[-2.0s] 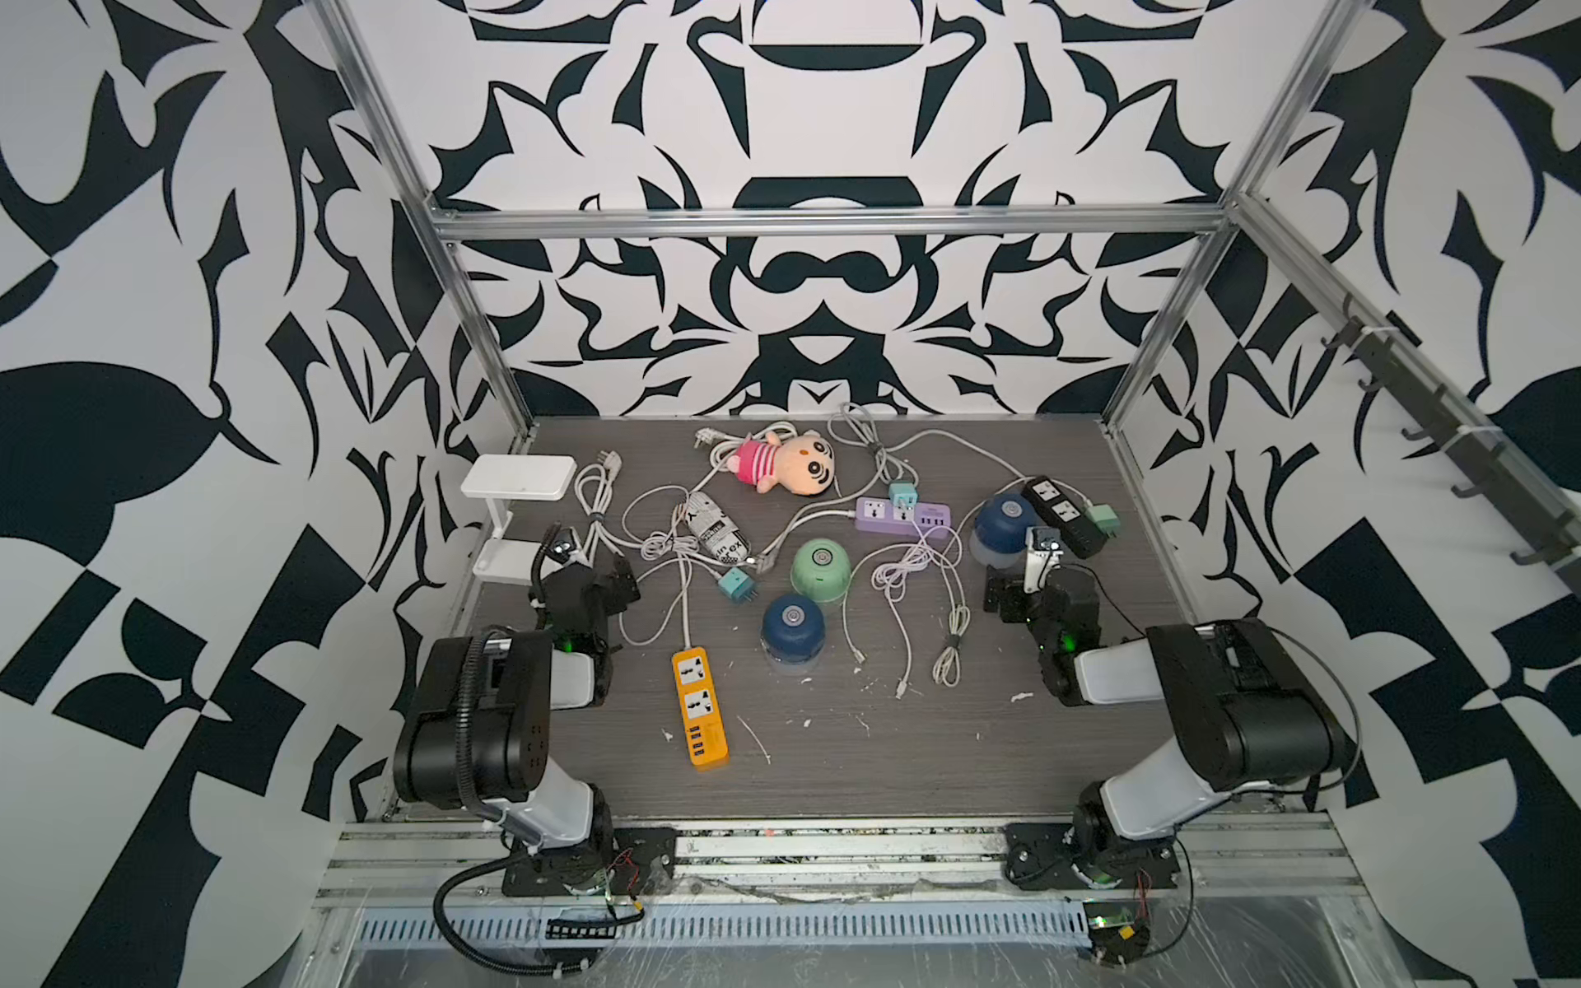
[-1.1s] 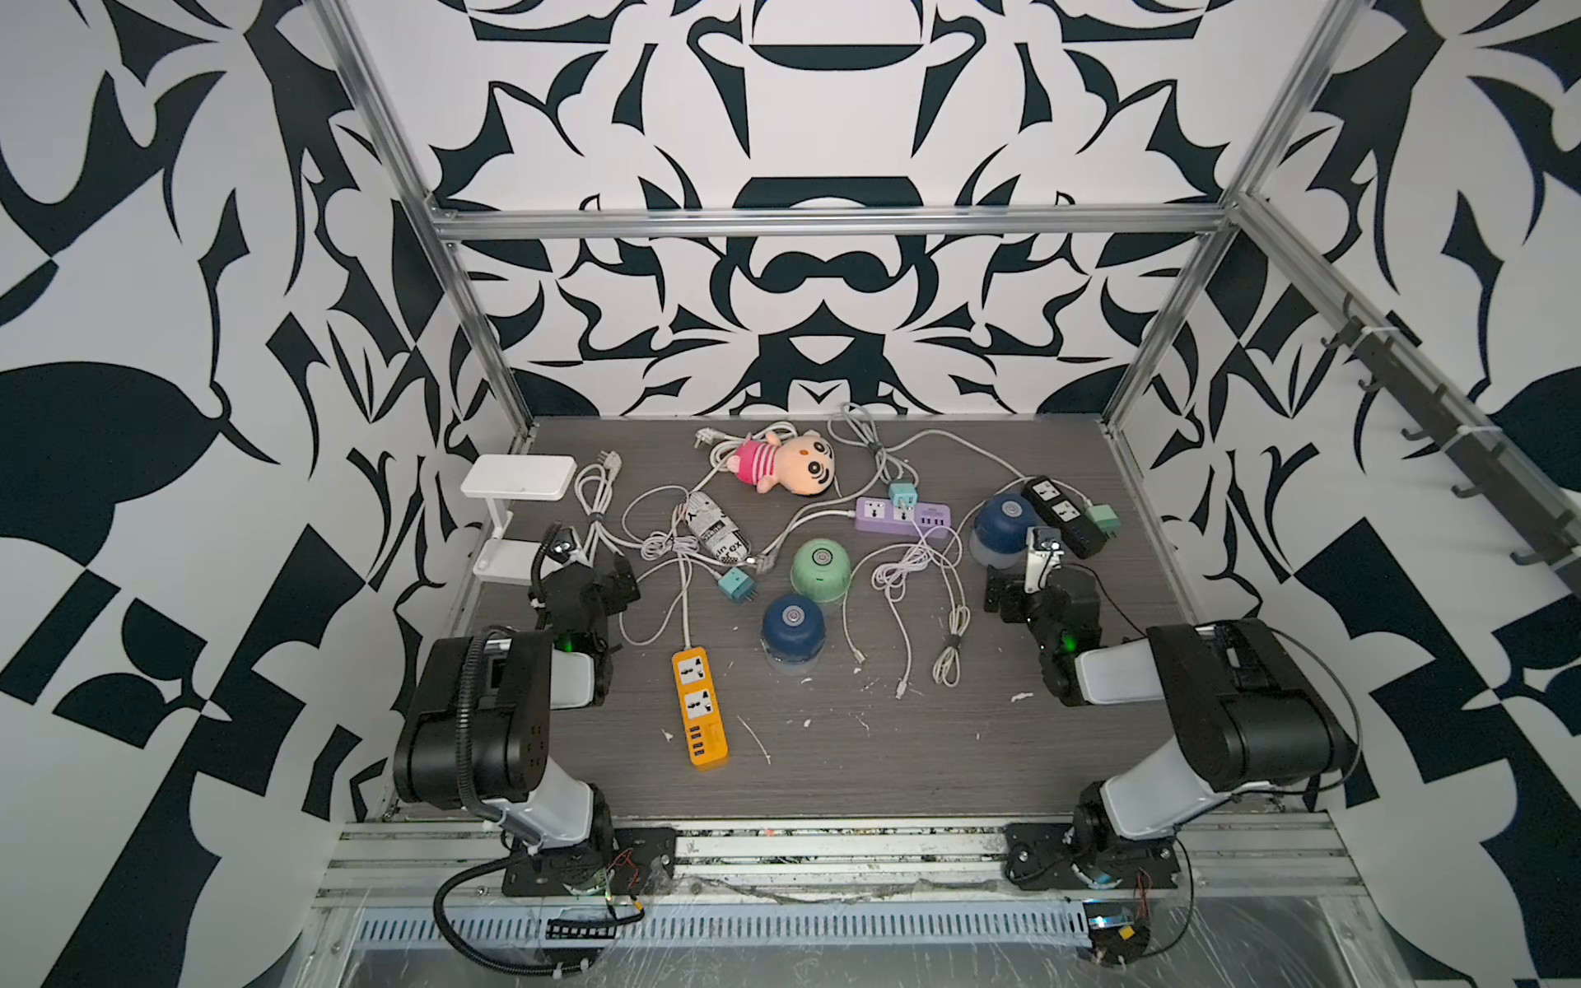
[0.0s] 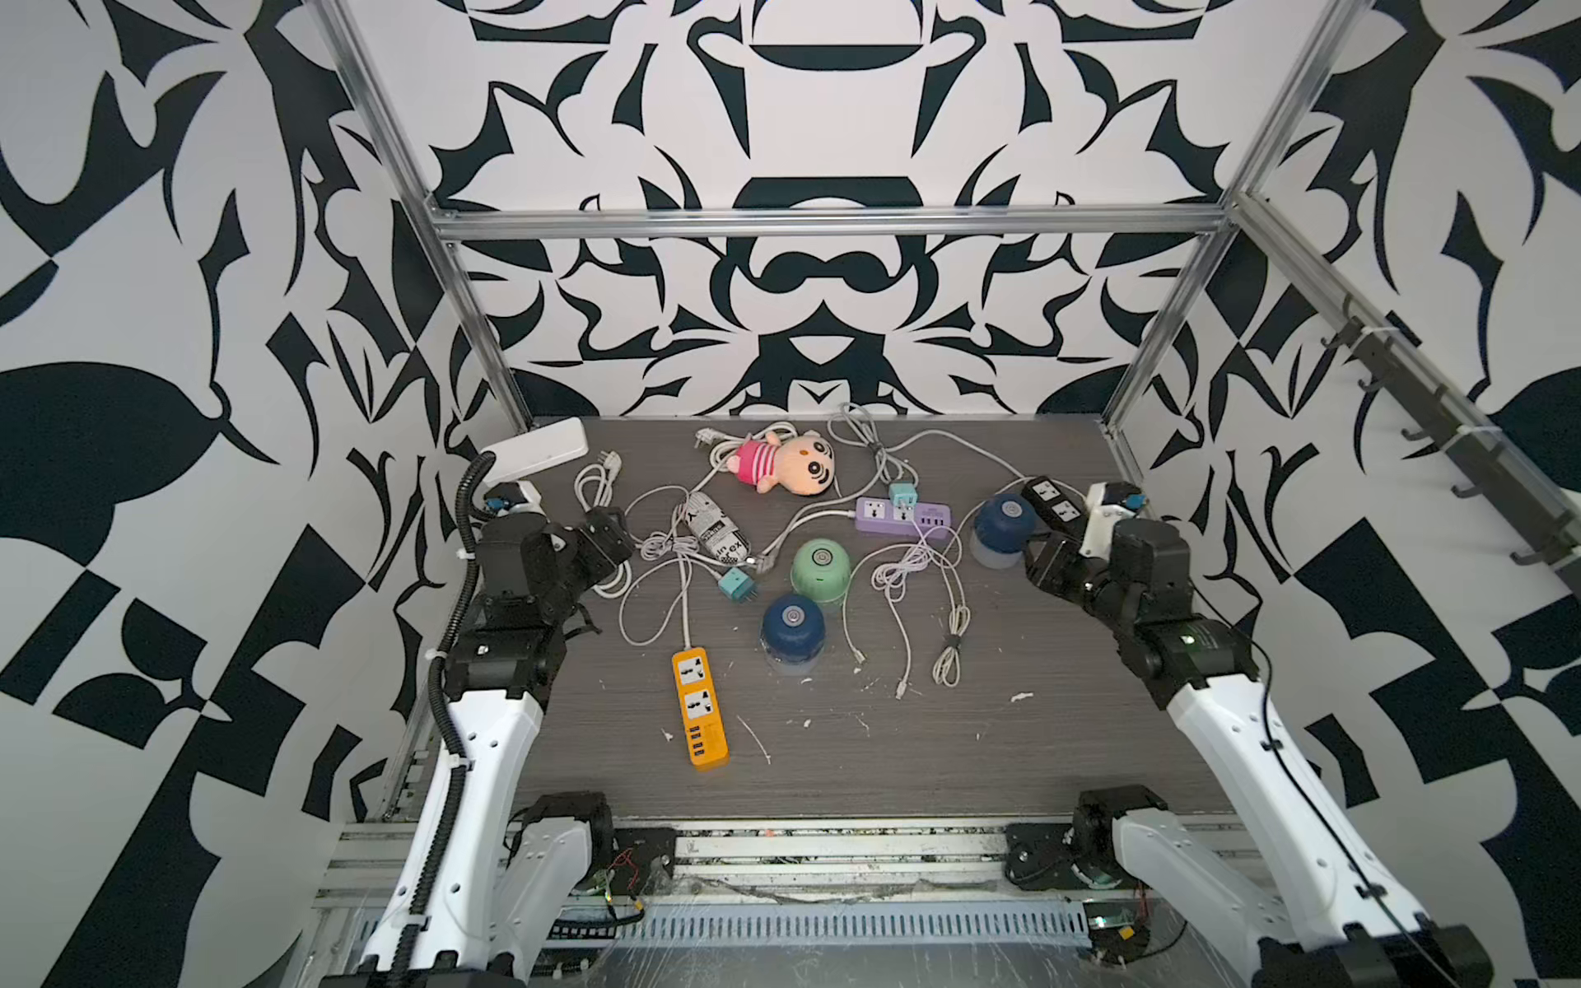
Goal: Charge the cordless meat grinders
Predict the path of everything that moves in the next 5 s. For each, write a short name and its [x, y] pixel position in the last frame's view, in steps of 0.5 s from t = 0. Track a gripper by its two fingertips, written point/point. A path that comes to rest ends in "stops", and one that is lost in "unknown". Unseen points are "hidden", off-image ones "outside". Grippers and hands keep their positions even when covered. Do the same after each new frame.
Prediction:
bundled white charging cable: [902, 580] [902, 580] [902, 580] [902, 580] [912, 574] [937, 559] [911, 563] [902, 554] [897, 552] stops
robot's left gripper: [571, 546]/[619, 513] [689, 610]/[738, 586] [711, 615]/[761, 589] [713, 617]/[762, 591] [721, 579]/[768, 559] [767, 544]/[809, 533] [850, 563]/[881, 558] [858, 568]/[884, 565] [858, 573]/[880, 573] [867, 564]/[882, 565] [874, 561]/[880, 561]
robot's right gripper: [1021, 538]/[1044, 548] [888, 599]/[920, 601] [882, 623]/[913, 624] [893, 651]/[917, 653] [920, 614]/[920, 615] [964, 564]/[964, 564] [914, 556]/[915, 556] [900, 537]/[900, 538] [895, 538]/[895, 538] stops

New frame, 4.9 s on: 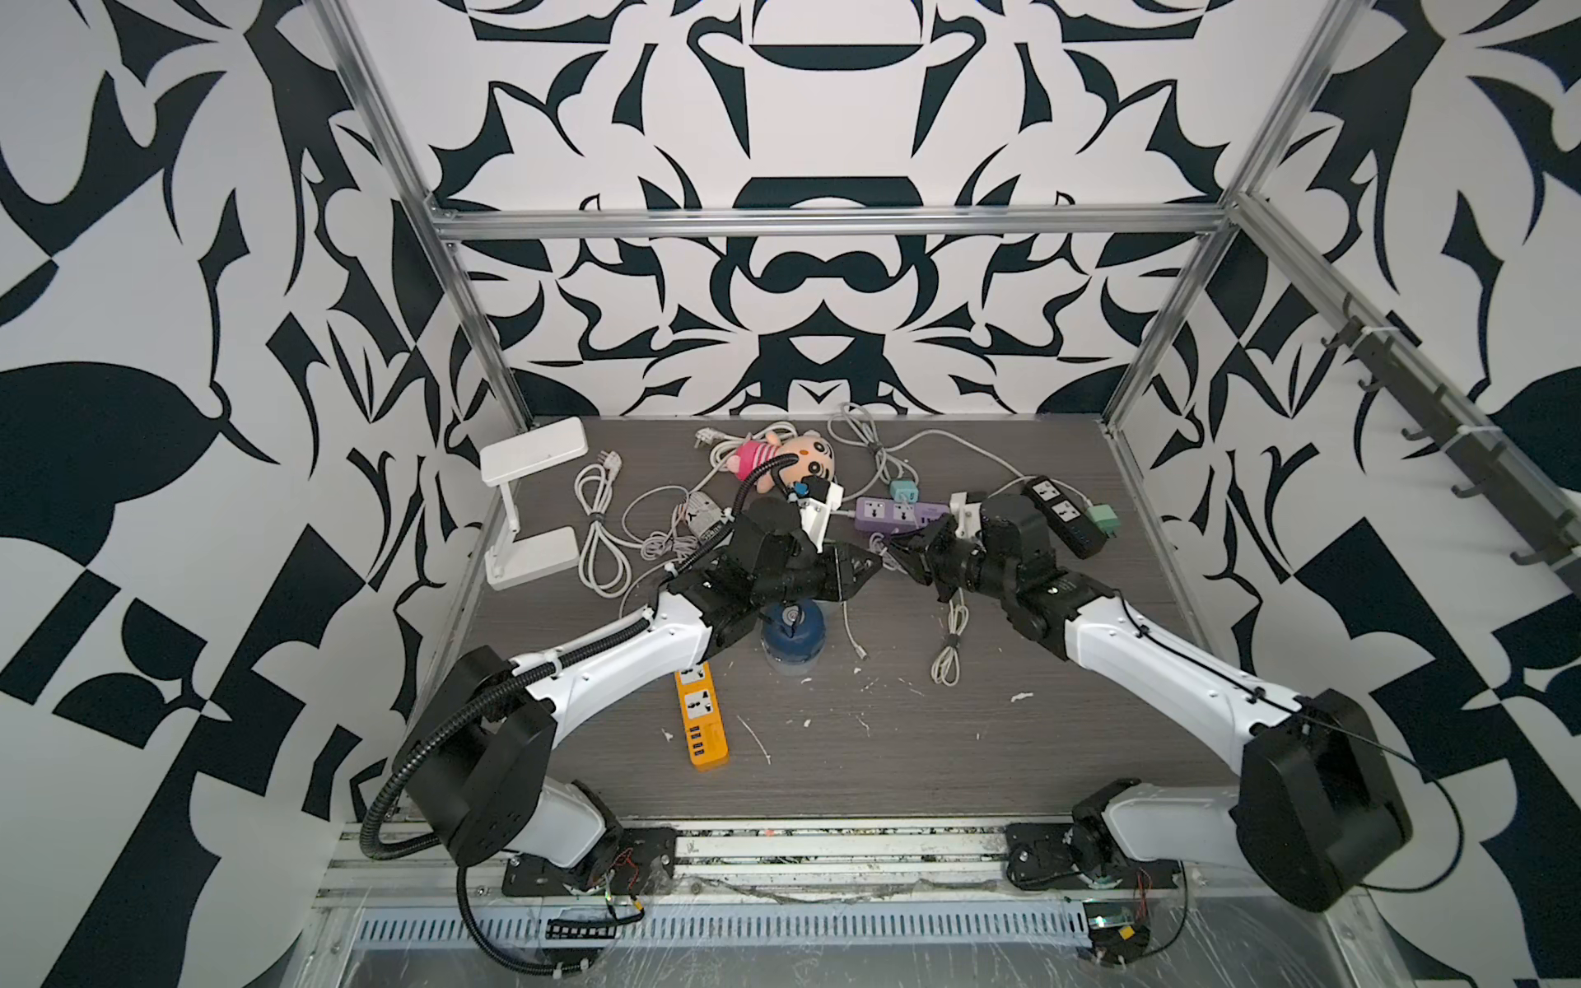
bundled white charging cable: [889, 551] [889, 573] [884, 592] [883, 605] [900, 594] [902, 598] stops
robot's left gripper: [873, 561]/[881, 561] [866, 570]/[869, 570] [847, 609]/[849, 609] [832, 641]/[834, 641] [830, 652]/[832, 651] [830, 652]/[832, 652] [811, 648]/[834, 644] [728, 576]/[777, 569] [732, 596]/[781, 578] [766, 599]/[812, 582] [777, 638]/[824, 622]
robot's right gripper: [886, 541]/[886, 542] [896, 539]/[911, 563] [942, 548]/[970, 545] [851, 649]/[871, 611] [838, 655]/[846, 627] [833, 651]/[835, 643] [836, 646]/[836, 645] [885, 605]/[886, 604] [930, 591]/[931, 591] [909, 611]/[910, 611] [905, 610]/[906, 610]

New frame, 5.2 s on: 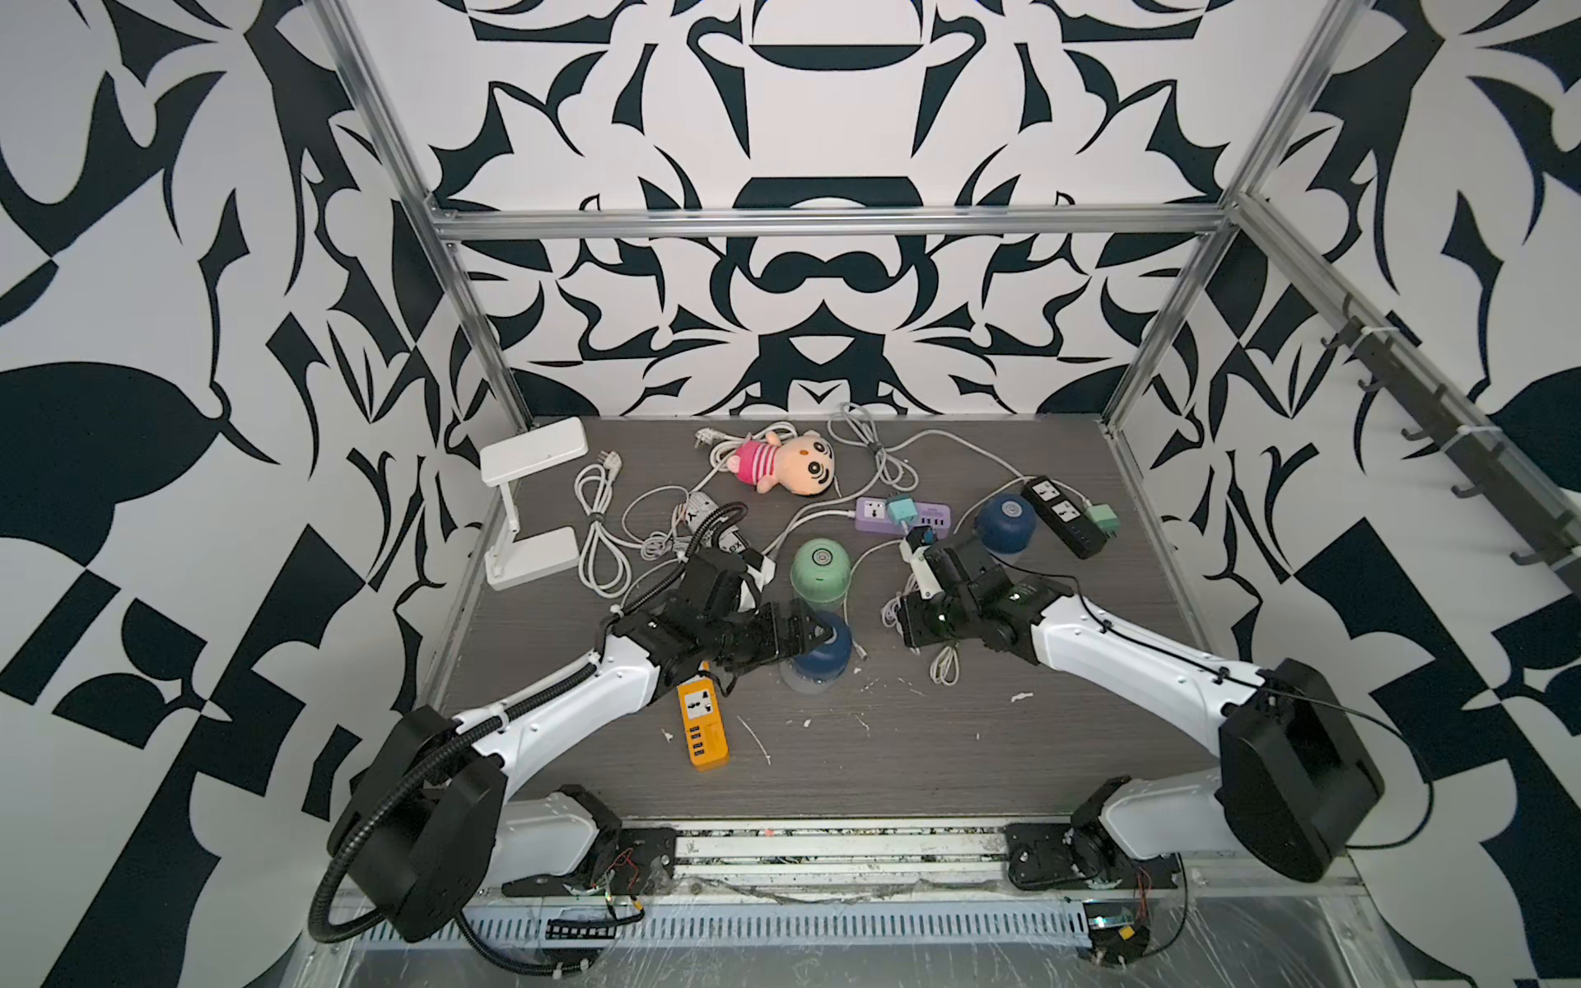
bundled white charging cable: [902, 610] [902, 610] [919, 588] [926, 584] [932, 580] [934, 580] [934, 580] [934, 580] [932, 584] [930, 591] [927, 598]
robot's left gripper: [784, 646]/[830, 631] [761, 649]/[813, 657] [753, 645]/[809, 659] [731, 632]/[791, 643] [743, 656]/[797, 679] [764, 672]/[817, 706] [770, 659]/[824, 693] [775, 649]/[830, 680] [775, 644]/[831, 671] [778, 644]/[827, 670] [792, 630]/[840, 663]
robot's right gripper: [903, 615]/[904, 615] [894, 620]/[895, 620] [859, 642]/[859, 641] [838, 662]/[839, 662] [848, 664]/[849, 664] [857, 652]/[858, 652] [850, 652]/[851, 652] [842, 648]/[843, 648] [842, 650]/[843, 650] [853, 647]/[854, 647] [867, 648]/[868, 648]

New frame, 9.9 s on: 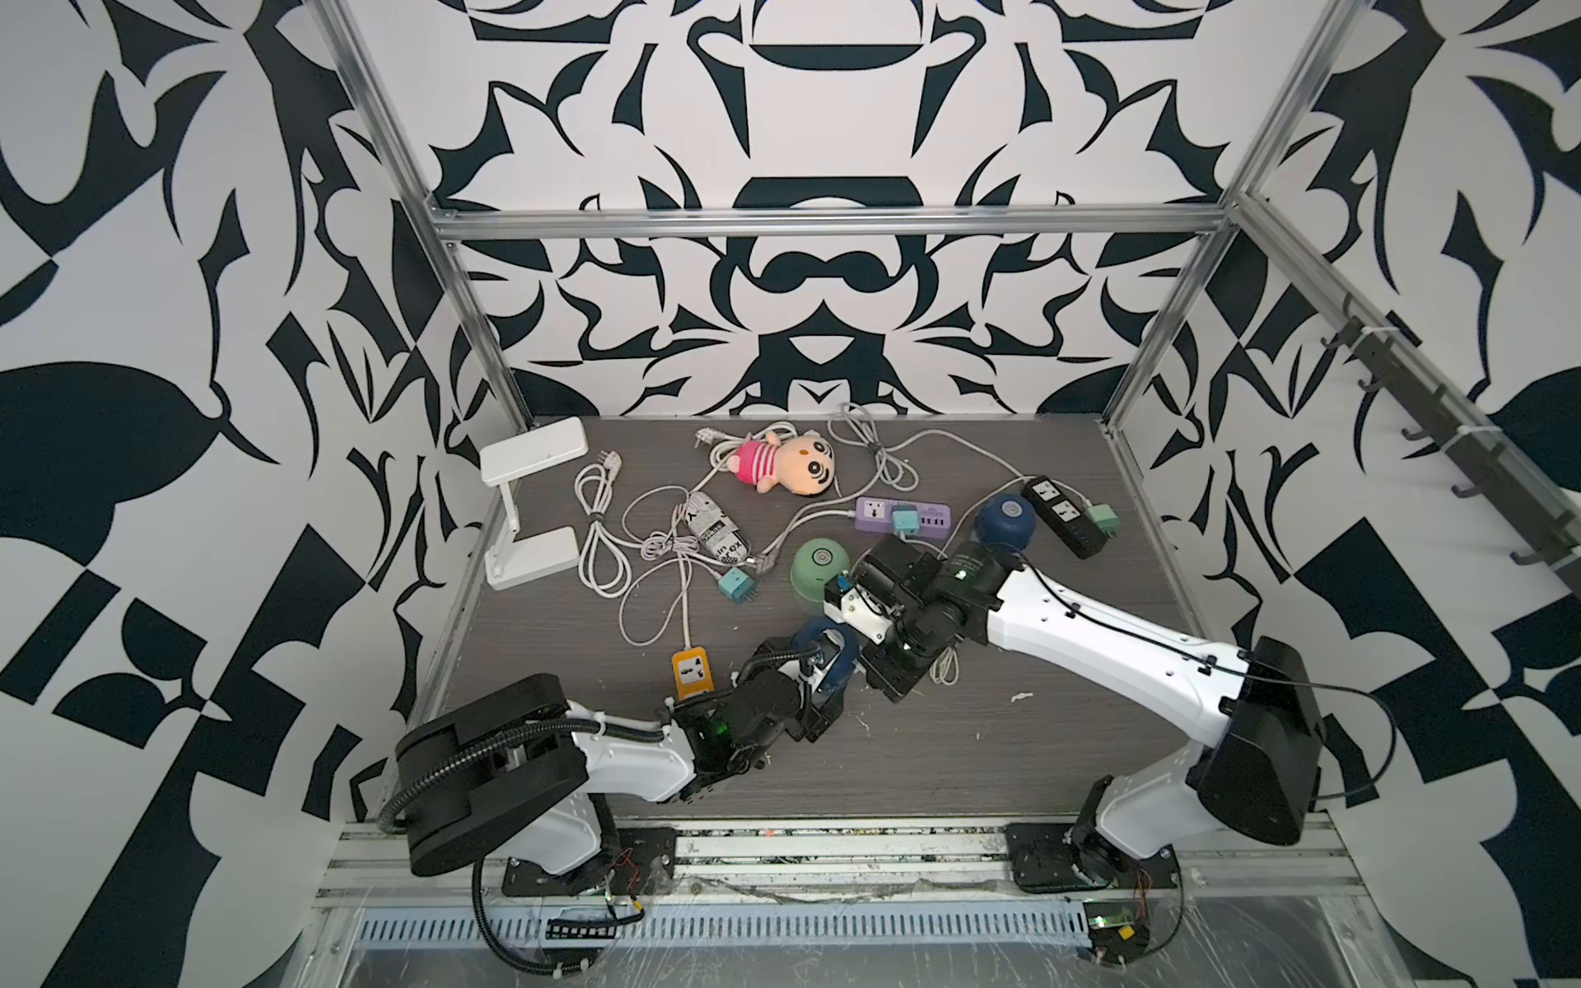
teal USB charger: [904, 521] [904, 521] [904, 521] [904, 522] [902, 529] hidden hidden [887, 551] stops
bundled white charging cable: [926, 600] [926, 600] [926, 600] [925, 605] [917, 630] [908, 653] stops

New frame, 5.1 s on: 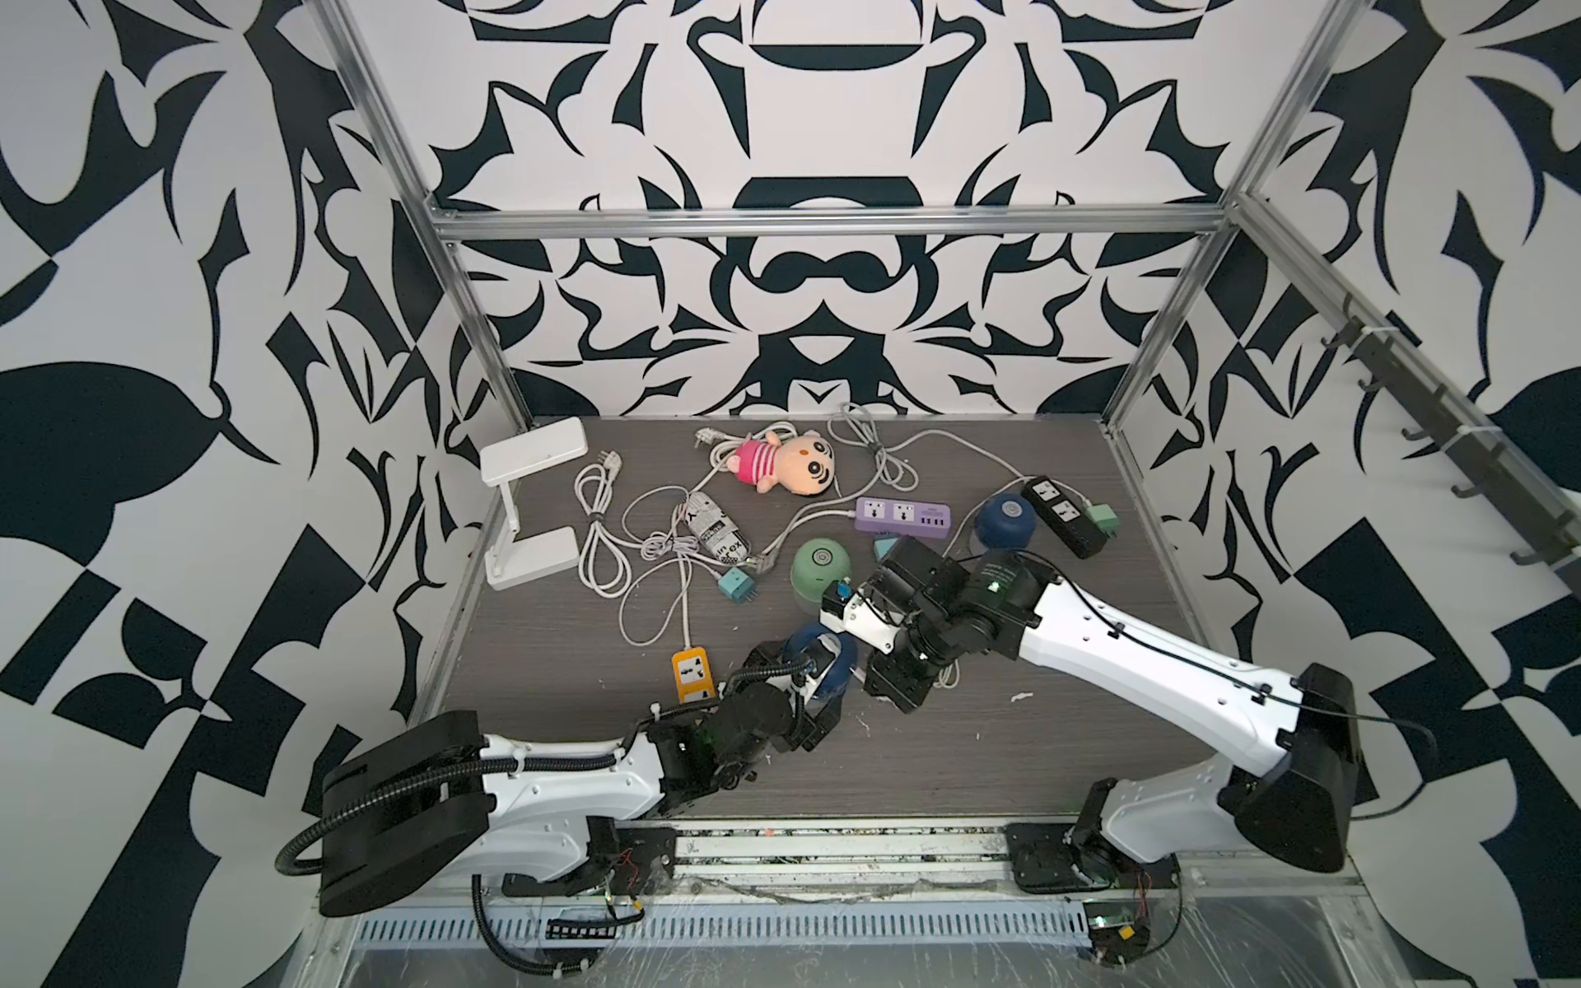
robot's right gripper: [868, 685]/[869, 684] [870, 684]/[871, 683] [871, 682]/[872, 681] [866, 654]/[866, 653] [879, 658]/[879, 657] [878, 666]/[879, 665] [877, 666]/[877, 665] [872, 667]/[873, 667] stops

